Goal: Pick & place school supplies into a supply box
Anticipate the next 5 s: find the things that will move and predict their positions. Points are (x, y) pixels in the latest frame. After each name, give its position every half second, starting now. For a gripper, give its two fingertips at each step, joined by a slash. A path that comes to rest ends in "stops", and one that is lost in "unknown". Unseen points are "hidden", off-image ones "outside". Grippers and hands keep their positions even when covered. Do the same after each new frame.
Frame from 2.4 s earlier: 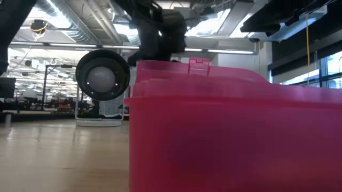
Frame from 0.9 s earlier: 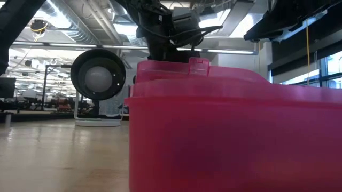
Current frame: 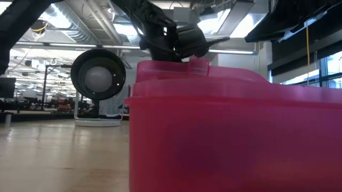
pink plastic supply box: (240, 135) (240, 135) (240, 135) (240, 135) (240, 135) (240, 134) (240, 135) (240, 135) (240, 135) (232, 135) (222, 135)
white desk lamp: (98, 84) (98, 84) (98, 84) (93, 83) (87, 83) (82, 83) stops
left gripper: (155, 109)/(168, 109) (155, 111)/(165, 111) (155, 111)/(162, 111) (159, 108)/(166, 108) (163, 105)/(170, 105) (167, 102)/(173, 102) (178, 69)/(185, 70) (185, 26)/(191, 25) outside outside outside
right gripper: (245, 39)/(247, 38) (245, 39)/(247, 38) (245, 39)/(247, 38) (245, 40)/(248, 39) (245, 41)/(248, 39) (246, 41)/(248, 39) (246, 41)/(248, 39) (253, 56)/(256, 56) (266, 70)/(270, 71) (271, 90)/(277, 91) (274, 112)/(283, 113)

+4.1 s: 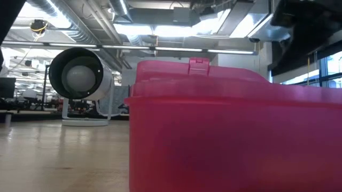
pink plastic supply box: (240, 135) (230, 135) (220, 135) (189, 136) (166, 135) (163, 134) stops
right gripper: (269, 73)/(273, 74) (272, 95)/(278, 95) (274, 117)/(284, 117) (246, 132)/(257, 132) (222, 138)/(233, 138) (219, 139)/(229, 139) (218, 139)/(229, 139) (216, 138)/(232, 138) (217, 134)/(236, 134) (230, 105)/(247, 104) (250, 36)/(265, 23)

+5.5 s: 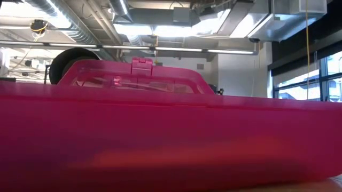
blue and clear pen: hidden hidden hidden (176, 48) (172, 66) (167, 85) (167, 86) hidden hidden hidden hidden
right gripper: outside outside outside (143, 22)/(149, 25) (146, 48)/(151, 57) (146, 73)/(151, 81) (149, 78)/(150, 78) (152, 63)/(149, 50) (152, 19)/(153, 4) outside (174, 50)/(168, 39)

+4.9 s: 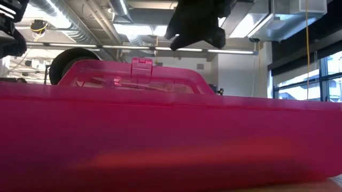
right gripper: (173, 49)/(167, 37) (178, 57)/(171, 47) (184, 65)/(175, 56) (210, 79)/(204, 72) (249, 97)/(250, 90) (289, 115)/(295, 109) (287, 139)/(300, 136) (287, 150)/(298, 148) outside outside outside

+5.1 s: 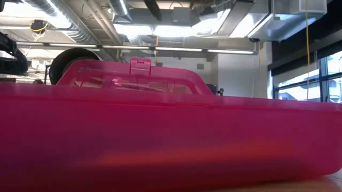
black pen: (151, 4) (151, 52) (151, 100) hidden hidden hidden hidden hidden hidden hidden hidden
right gripper: outside outside (131, 96)/(139, 100) (151, 90)/(150, 80) (160, 49)/(160, 37) (158, 6)/(163, 1) (152, 16)/(156, 8) (174, 39)/(176, 29) (205, 61)/(208, 55) (206, 86)/(209, 83) (206, 91)/(209, 89)

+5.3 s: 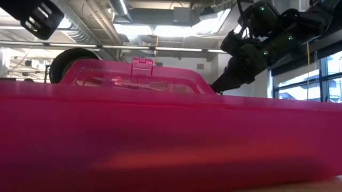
pink plastic supply box: (165, 134) (165, 133) (168, 130) (179, 134) (180, 132) (181, 130) (182, 129) (182, 129) (182, 129) (182, 118) (182, 109)
left gripper: outside outside (148, 74)/(122, 88) (193, 75)/(174, 89) (199, 74)/(174, 83) (205, 72)/(174, 78) (206, 72)/(173, 77) (206, 72)/(173, 77) (209, 68)/(177, 74) (219, 40)/(197, 58) outside
right gripper: (206, 91)/(209, 89) (207, 91)/(210, 89) (211, 92)/(213, 90) (215, 92)/(219, 89) (217, 85)/(221, 83) (220, 79)/(224, 77) (234, 84)/(239, 83) (251, 93)/(256, 92) (278, 88)/(283, 87) (283, 56)/(289, 55) (242, 33)/(251, 36)

